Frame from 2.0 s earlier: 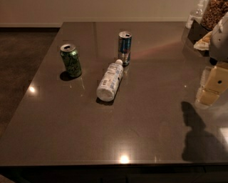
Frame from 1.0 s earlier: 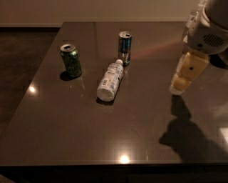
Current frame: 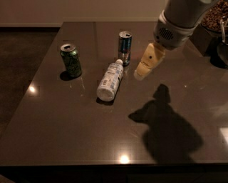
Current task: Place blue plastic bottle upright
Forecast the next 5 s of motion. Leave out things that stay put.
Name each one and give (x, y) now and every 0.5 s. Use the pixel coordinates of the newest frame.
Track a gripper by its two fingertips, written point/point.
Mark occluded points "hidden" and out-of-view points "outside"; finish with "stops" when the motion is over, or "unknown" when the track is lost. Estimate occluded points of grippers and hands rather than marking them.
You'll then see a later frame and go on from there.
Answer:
robot gripper: (138, 78)/(165, 39) (126, 77)/(161, 47) (114, 76)/(157, 55) (101, 76)/(146, 57) (96, 75)/(143, 59) (90, 73)/(139, 62) (85, 71)/(136, 66) (89, 68)/(138, 67) (95, 70)/(135, 70) (103, 73)/(129, 74) (103, 76)/(123, 75)

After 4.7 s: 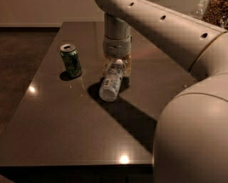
clear plastic bottle with blue and white label: (112, 82) (112, 83) (112, 83) (111, 79) (114, 74) (116, 70) (119, 68) (120, 66) (121, 66) (122, 65) (124, 62)
robot gripper: (105, 75)/(126, 75) (102, 77)/(122, 74) (99, 78)/(119, 72) (97, 75)/(117, 67) (99, 68)/(118, 62) (101, 64)/(119, 58) (104, 60)/(121, 55) (106, 58)/(122, 53) (108, 57)/(123, 51) (112, 55)/(125, 49) (115, 53)/(126, 46)

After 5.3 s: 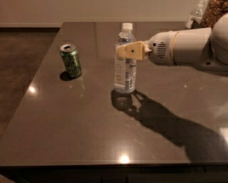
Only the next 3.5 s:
clear plastic bottle with blue and white label: (125, 60) (127, 59) (129, 58) (130, 57) (132, 58) (133, 60) (132, 64) (132, 66)
robot gripper: (118, 52)/(126, 45) (119, 52)/(130, 44) (120, 53)/(133, 44) (121, 54)/(136, 44) (123, 55)/(140, 45) (125, 58)/(141, 48) (124, 61)/(140, 51) (123, 63)/(139, 53)

